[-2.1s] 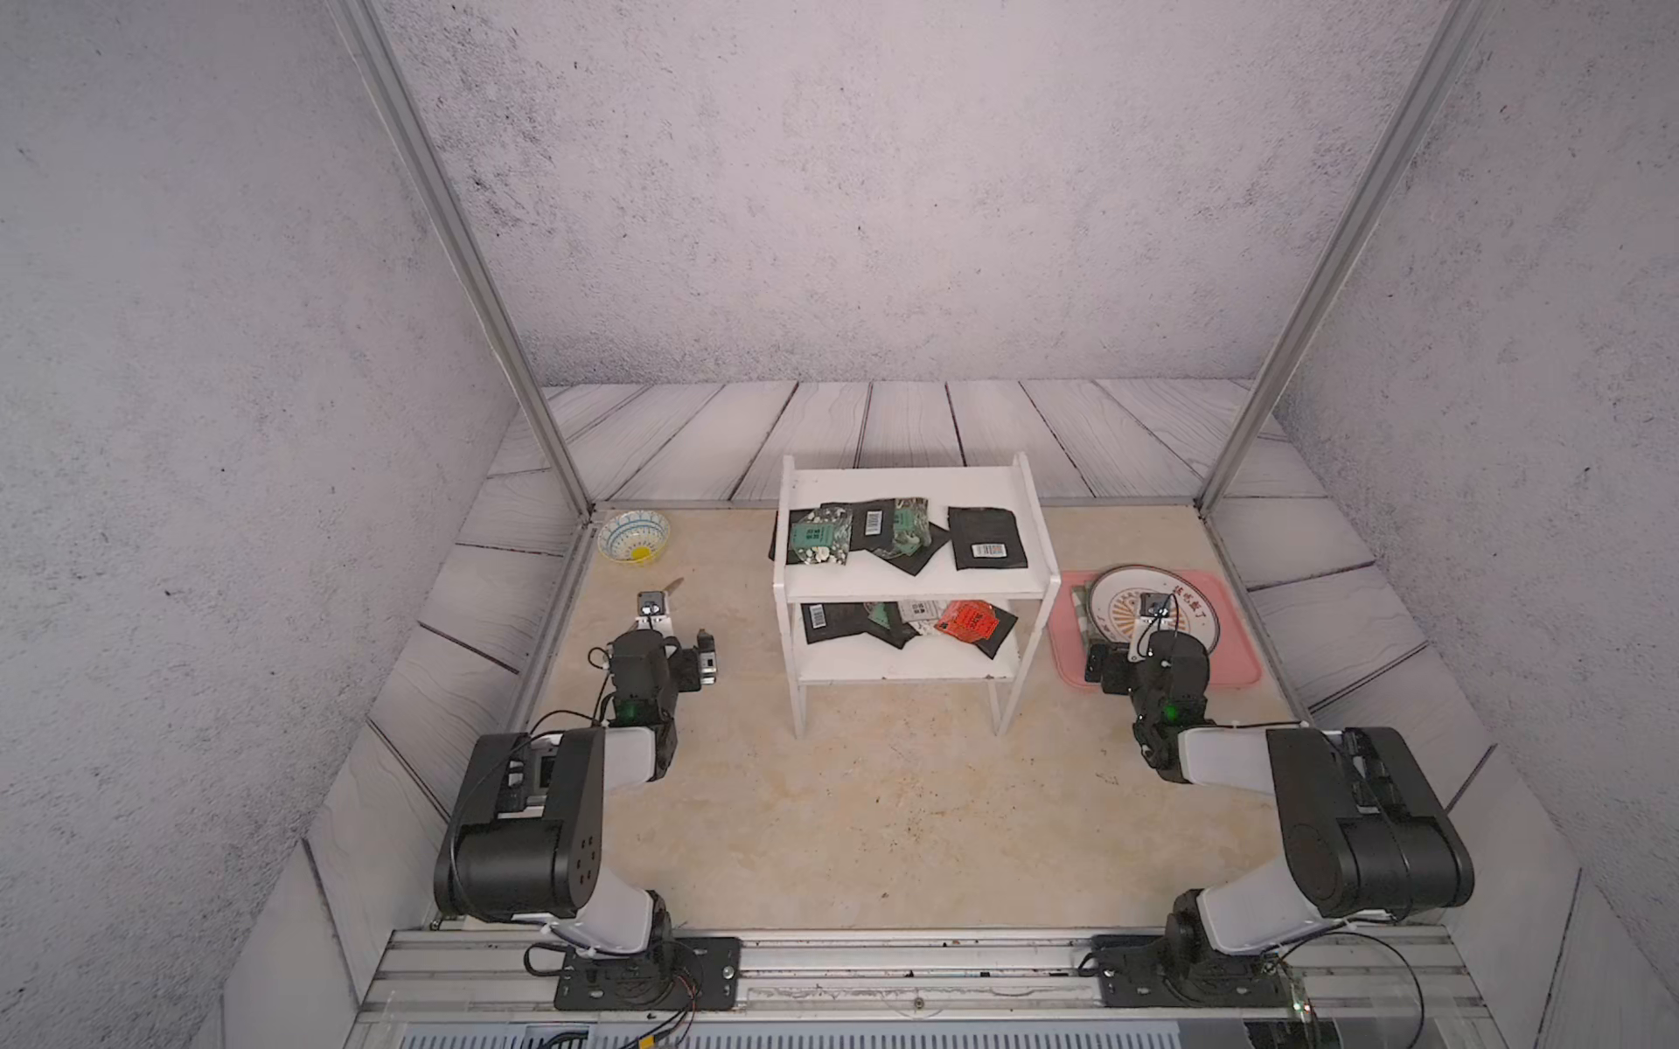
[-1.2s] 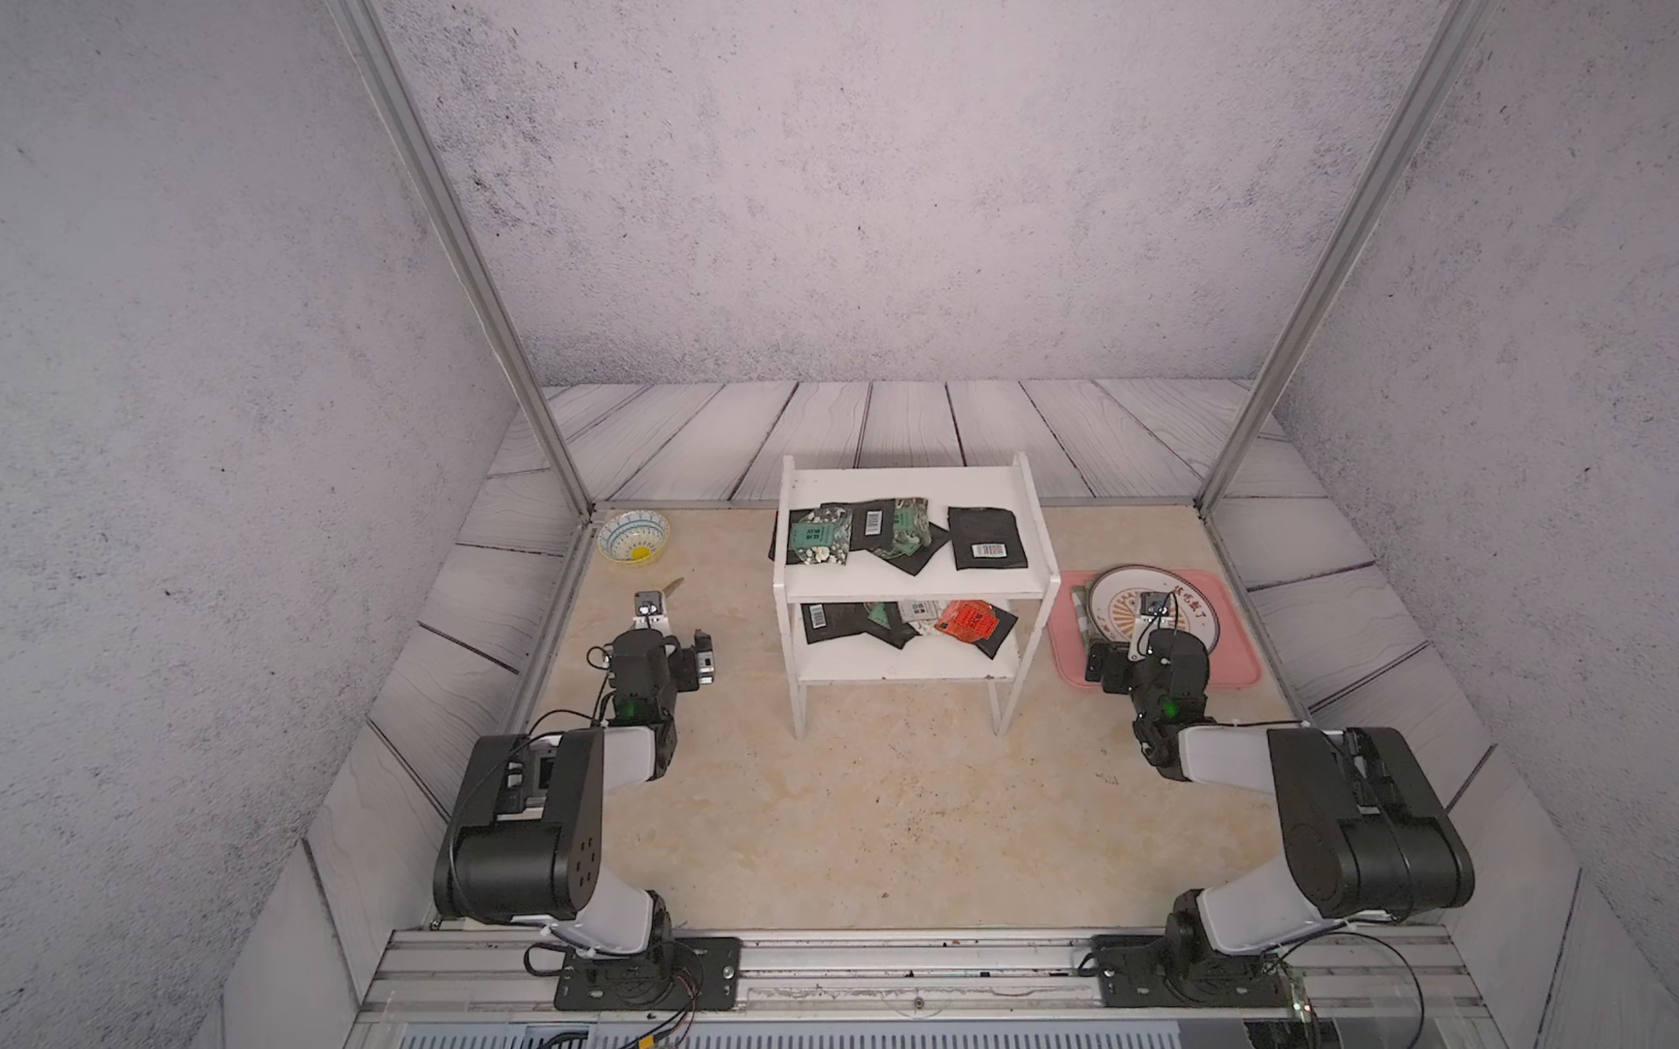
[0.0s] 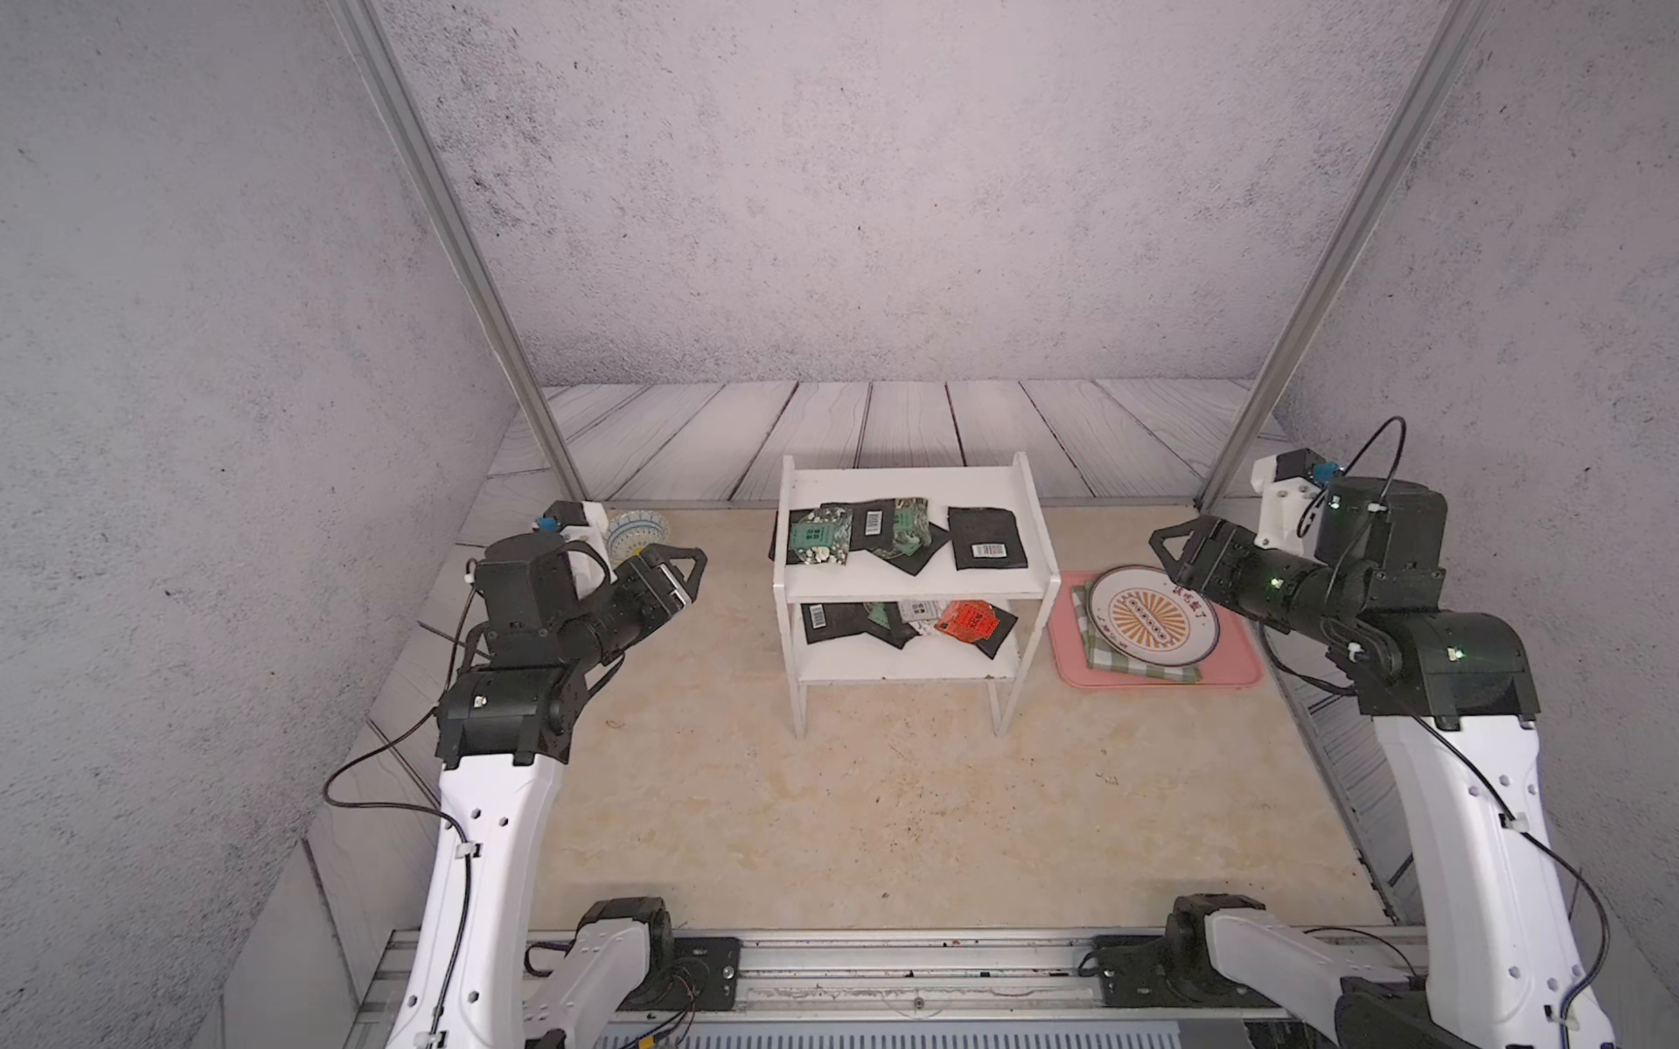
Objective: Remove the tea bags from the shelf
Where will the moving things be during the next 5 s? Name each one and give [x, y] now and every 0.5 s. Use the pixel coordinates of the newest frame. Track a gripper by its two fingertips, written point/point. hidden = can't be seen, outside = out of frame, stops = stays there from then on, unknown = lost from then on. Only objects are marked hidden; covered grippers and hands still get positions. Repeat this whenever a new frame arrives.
robot's left gripper: [670, 581]/[703, 556] [711, 592]/[749, 570] [730, 600]/[769, 582] stops
robot's right gripper: [1150, 538]/[1189, 556] [1042, 545]/[1086, 546] [974, 557]/[1024, 545] [958, 555]/[1010, 540] [948, 560]/[1000, 542] [956, 553]/[989, 543] [968, 549]/[976, 547] [970, 553]/[971, 552] [974, 570]/[993, 564] [968, 564]/[1023, 546] [958, 569]/[1011, 550]

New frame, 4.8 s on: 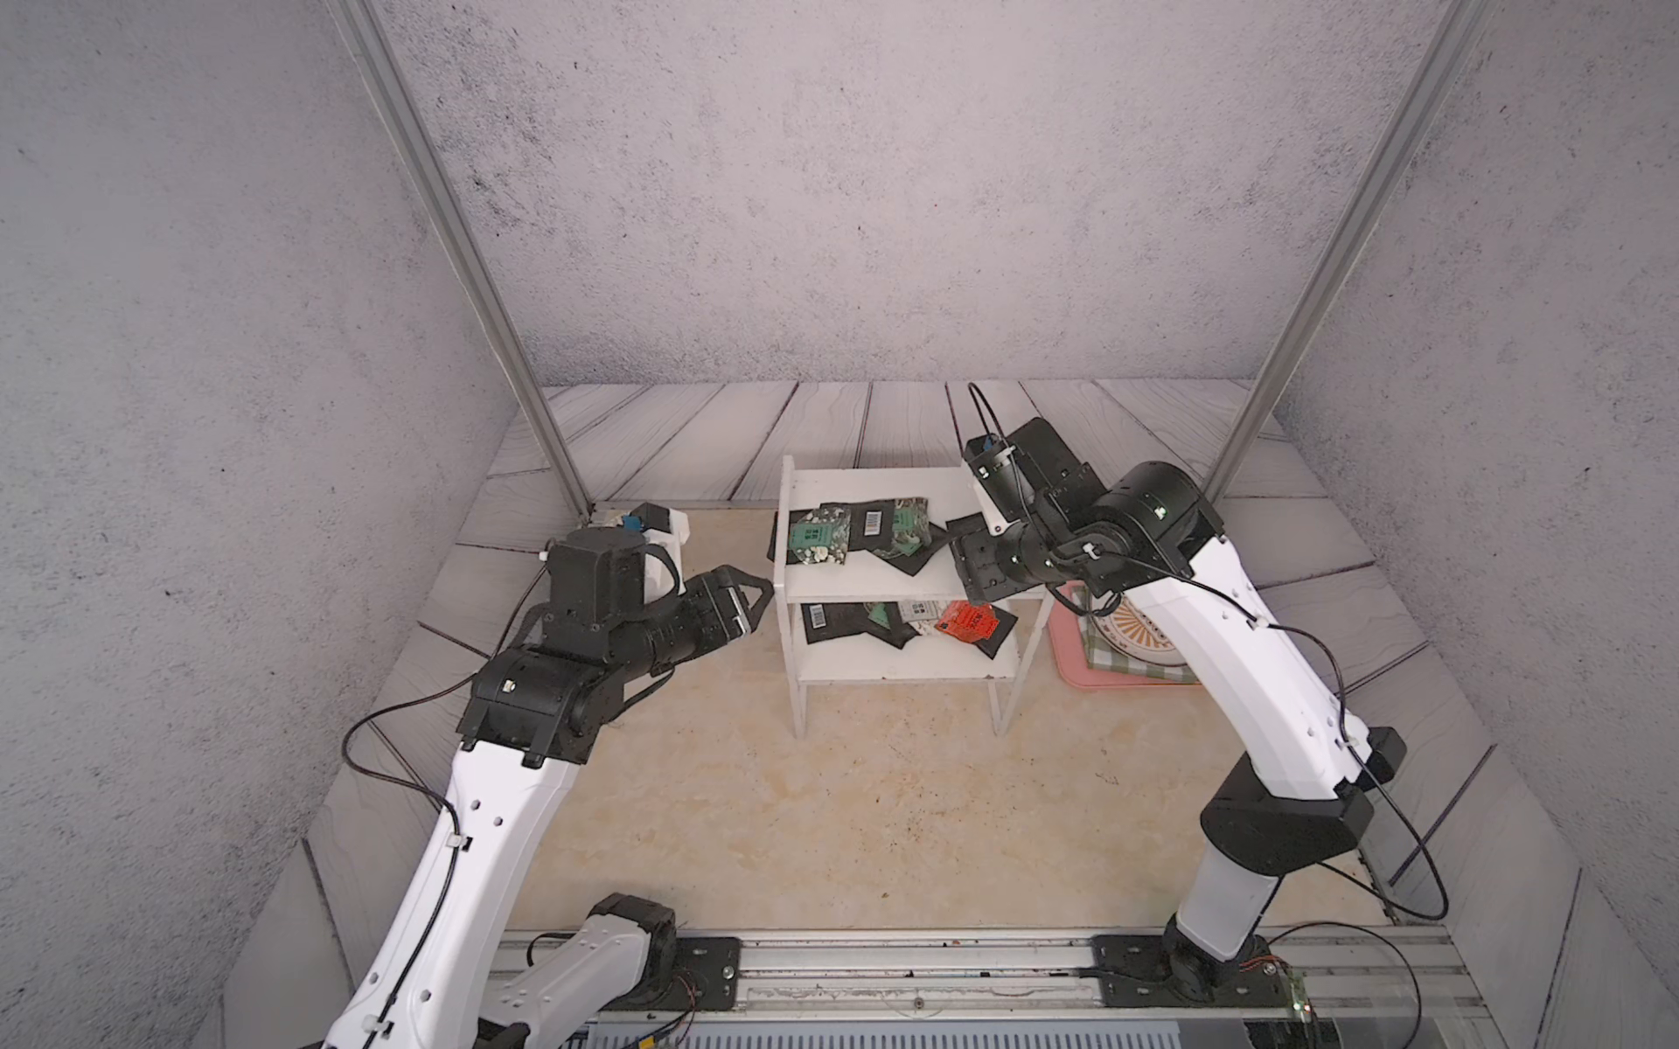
robot's right gripper: [961, 569]/[1016, 549] [958, 563]/[1001, 551] [974, 560]/[989, 556] [975, 559]/[976, 559] [959, 572]/[974, 568] [967, 566]/[1015, 552] [959, 574]/[1012, 557] [974, 562]/[995, 556] [983, 563]/[984, 563] [959, 576]/[977, 571] [961, 567]/[1011, 549]

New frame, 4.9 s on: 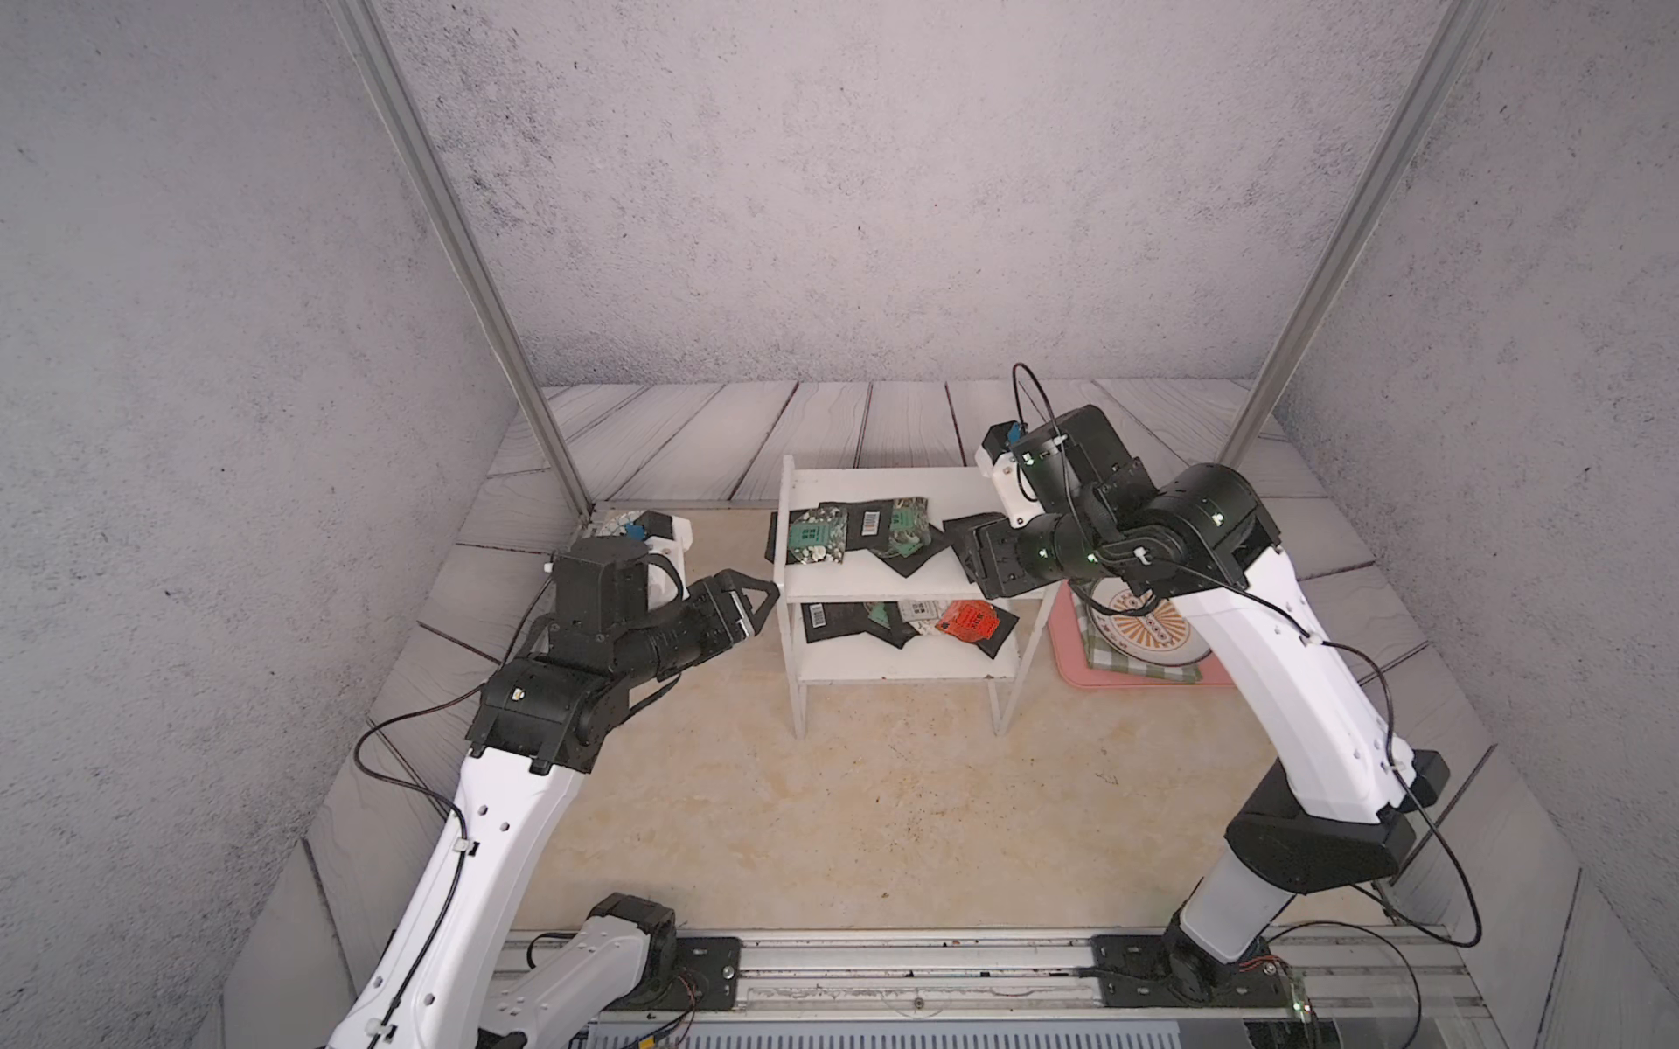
robot's right gripper: [964, 562]/[1013, 546] [960, 570]/[1020, 547] [958, 563]/[1000, 550] [964, 561]/[984, 555] [969, 560]/[969, 560] [983, 557]/[984, 556] [961, 550]/[1016, 535] [956, 554]/[1018, 536] [954, 556]/[1003, 543] stops

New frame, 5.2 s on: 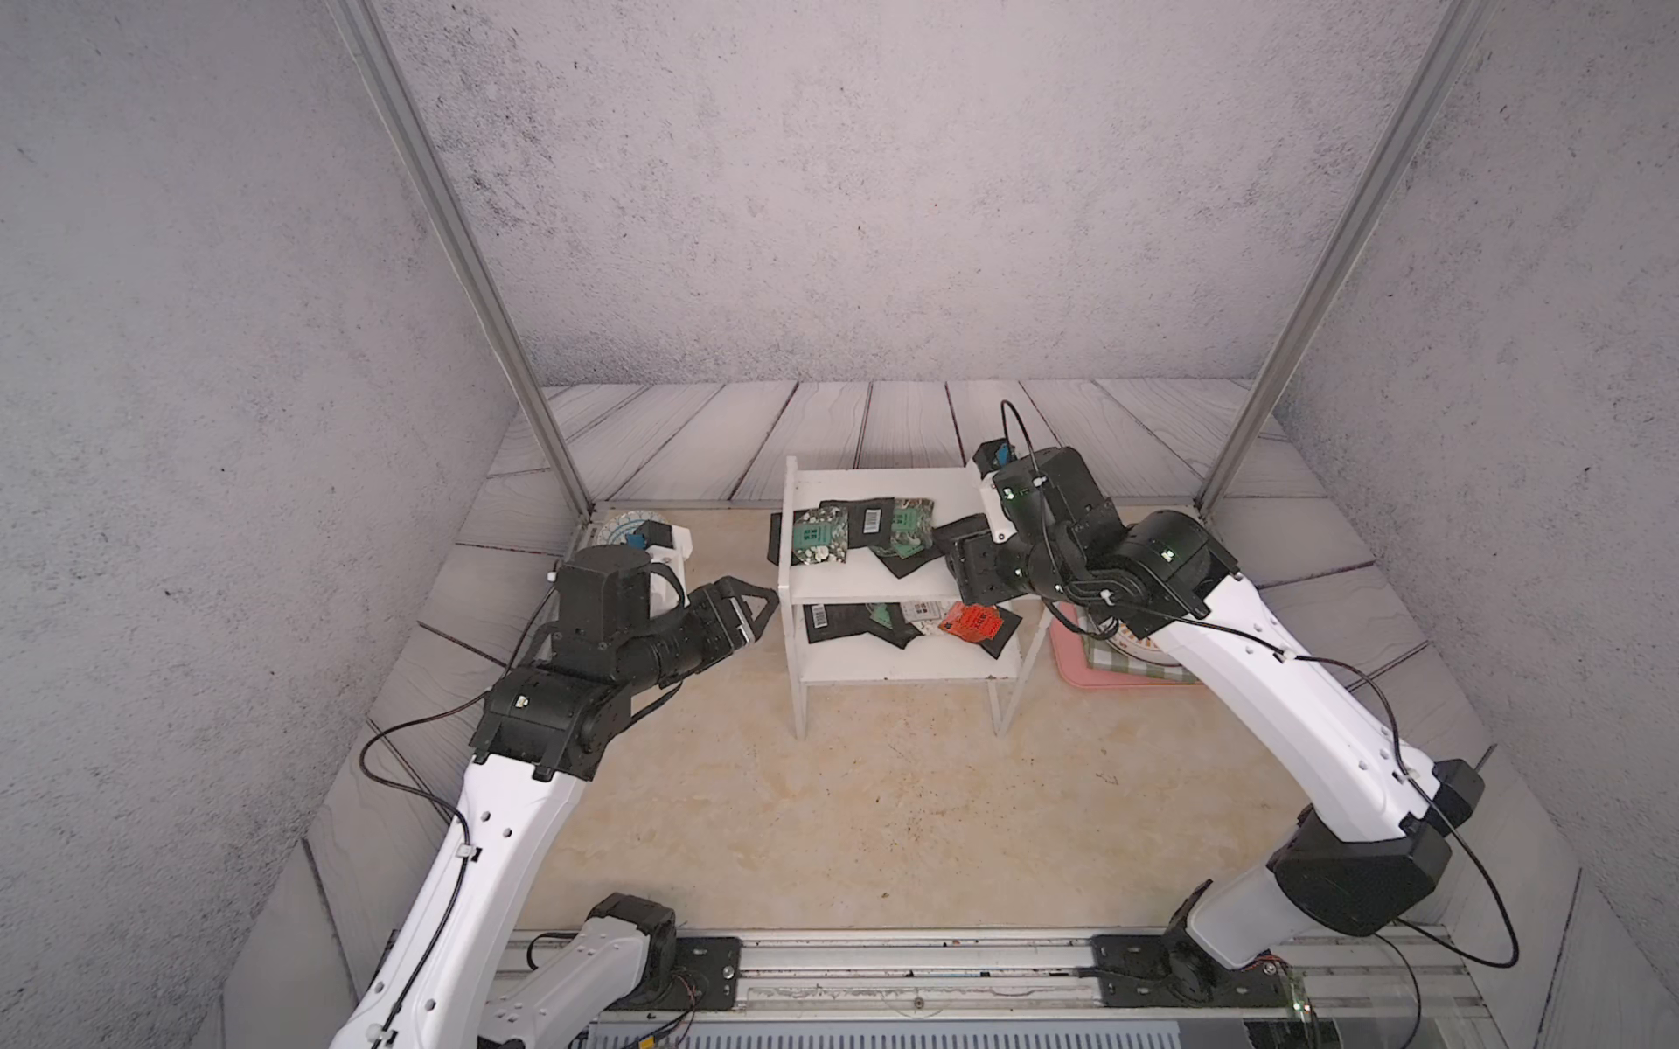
black tea bag with barcode: [971, 543] [971, 538] [986, 538] [979, 555] [991, 561] [1102, 613] hidden hidden hidden hidden hidden
robot's left gripper: [744, 617]/[776, 598] [744, 618]/[776, 598] [742, 617]/[774, 598] [742, 617]/[774, 598] [739, 617]/[771, 598] [727, 665]/[761, 648] [732, 722]/[766, 706] [740, 745]/[773, 727] stops
robot's right gripper: [951, 564]/[1003, 549] [970, 562]/[1002, 553] [988, 555]/[995, 554] [983, 568]/[987, 567] [996, 573]/[999, 571] [1109, 615]/[1113, 614] [1139, 716]/[1144, 717] [1092, 728]/[1097, 729] [1062, 725]/[1069, 728] [1049, 723]/[1066, 729] [1069, 713]/[1101, 724]

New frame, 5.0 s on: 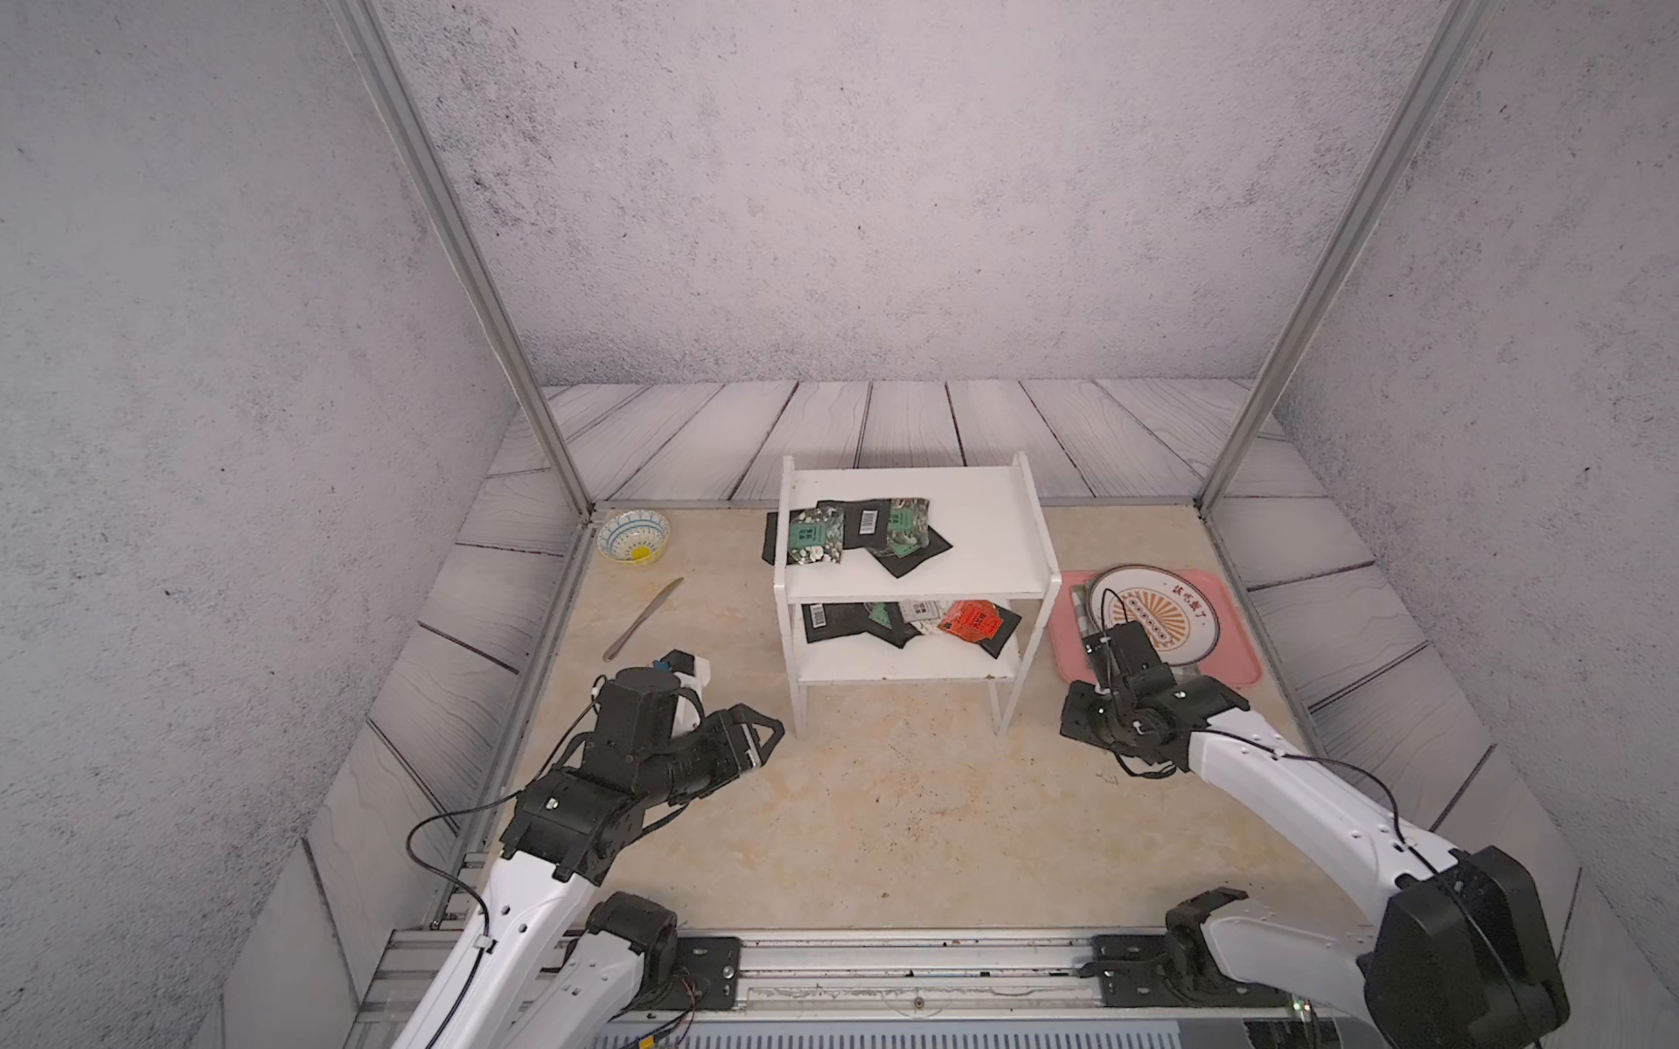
robot's left gripper: [749, 748]/[782, 729] [752, 749]/[785, 730] [755, 743]/[789, 724] [755, 740]/[789, 722] [748, 718]/[787, 701] [741, 704]/[783, 686] [732, 670]/[772, 653] [733, 623]/[773, 605] [736, 596]/[778, 577] [737, 582]/[778, 562] [742, 580]/[783, 561]
robot's right gripper: [1066, 715]/[1098, 725] [1066, 703]/[1096, 716] [1073, 711]/[1102, 725] [1087, 709]/[1116, 725] [1109, 687]/[1147, 706] [1137, 659]/[1181, 676] [1136, 594]/[1178, 608] [1030, 555]/[1072, 558] [957, 514]/[996, 517] [920, 509]/[957, 516] [899, 511]/[932, 516]

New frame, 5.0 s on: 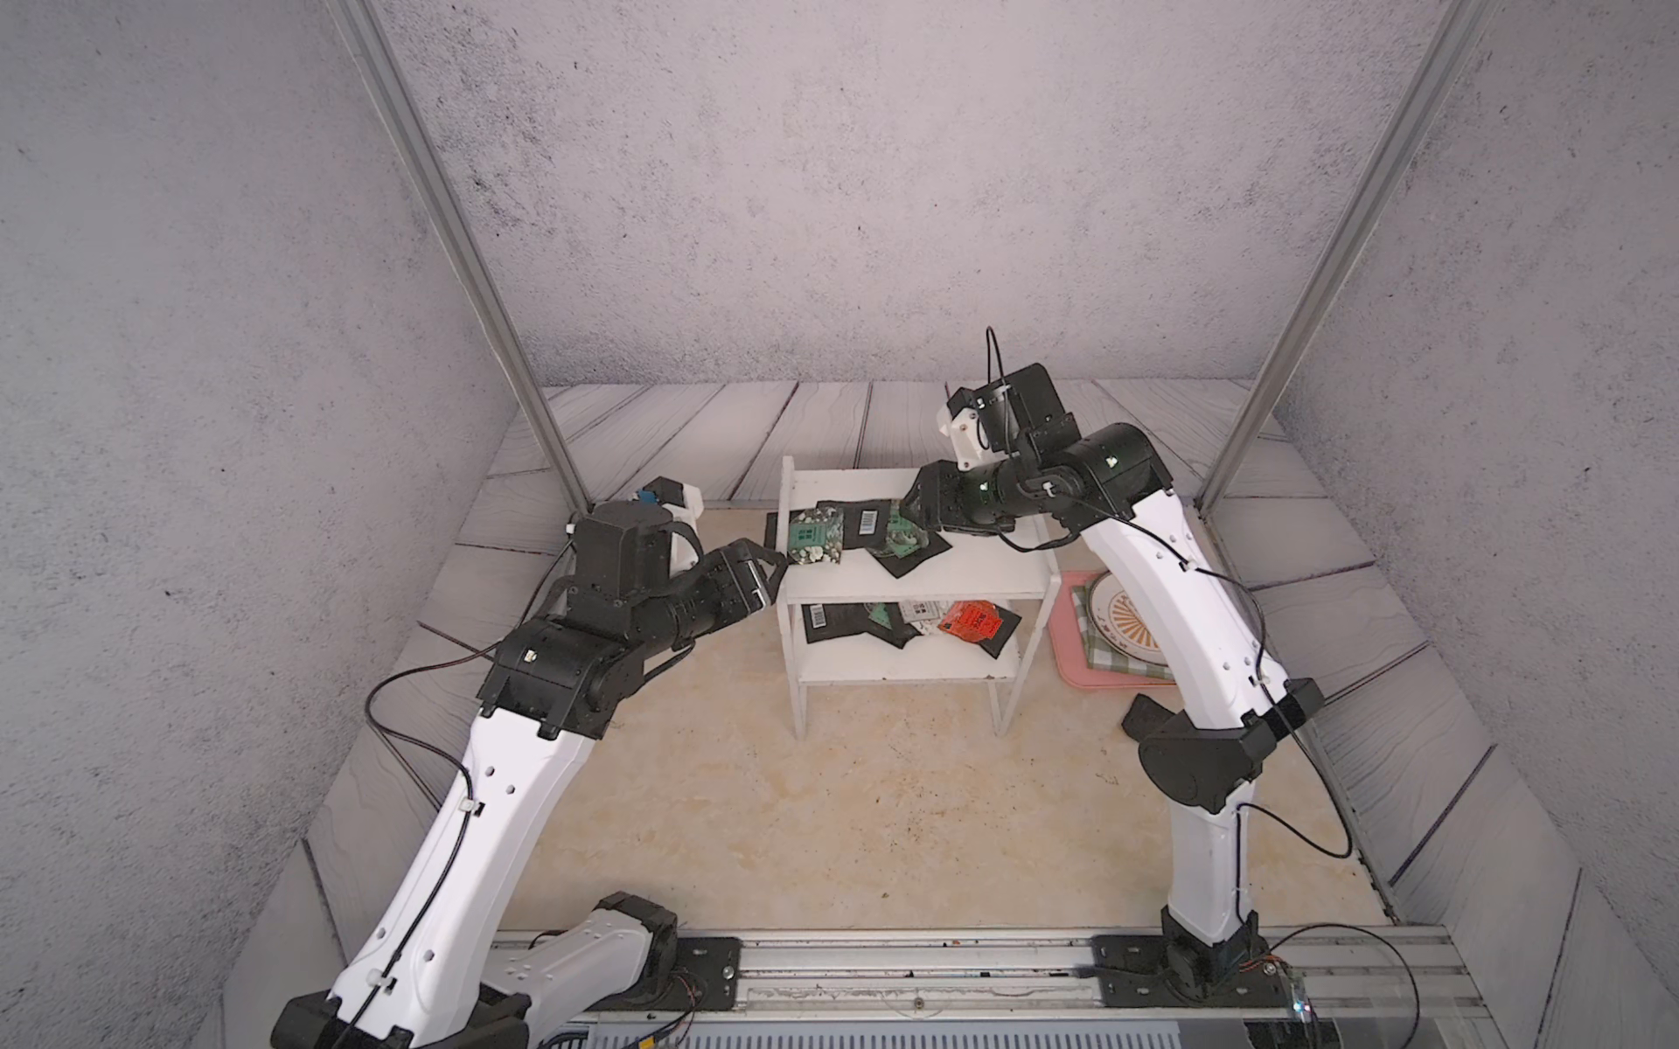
robot's right gripper: [899, 512]/[931, 516] [902, 513]/[925, 512] [923, 507]/[941, 505] [946, 511]/[968, 508] [961, 515]/[991, 510] [934, 529]/[980, 516] [896, 547]/[946, 523] [894, 543]/[944, 517] [894, 552]/[935, 530] [900, 538]/[921, 528] [919, 534]/[928, 530]

